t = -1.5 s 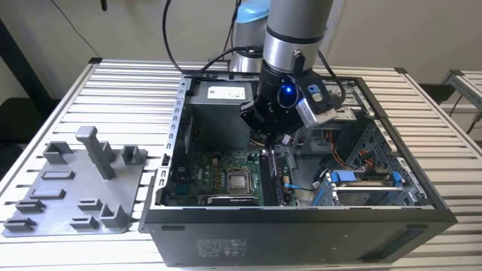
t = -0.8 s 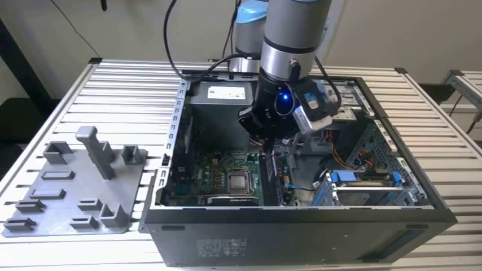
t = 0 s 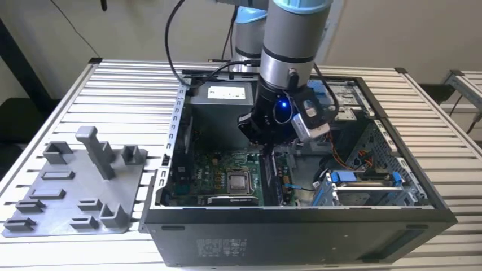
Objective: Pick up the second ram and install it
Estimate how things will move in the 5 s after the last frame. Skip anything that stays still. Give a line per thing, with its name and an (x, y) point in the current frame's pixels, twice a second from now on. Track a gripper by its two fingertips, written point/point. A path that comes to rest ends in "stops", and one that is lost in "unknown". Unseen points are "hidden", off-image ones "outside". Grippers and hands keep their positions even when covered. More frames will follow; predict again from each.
black RAM stick: (270, 167) (270, 169) (270, 170) (270, 172) (270, 173) (270, 174) (270, 175) (270, 176) stops
gripper: (268, 153)/(266, 153) (268, 157)/(266, 157) (268, 159)/(266, 159) (268, 162)/(266, 162) (268, 164)/(266, 164) (268, 164)/(266, 164) (268, 166)/(266, 166) (268, 168)/(267, 168) stops

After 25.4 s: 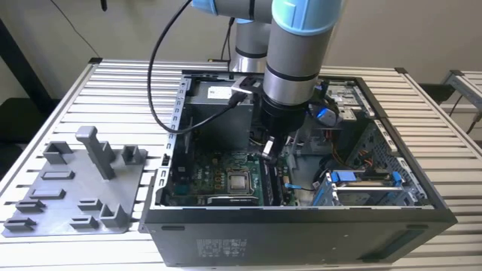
gripper: (272, 163)/(272, 163) (272, 163)/(272, 163) (271, 163)/(271, 163) (271, 163)/(271, 163) (271, 163)/(271, 163) (271, 163)/(271, 163) (271, 163)/(271, 163) (271, 165)/(271, 165) (271, 169)/(271, 170) stops

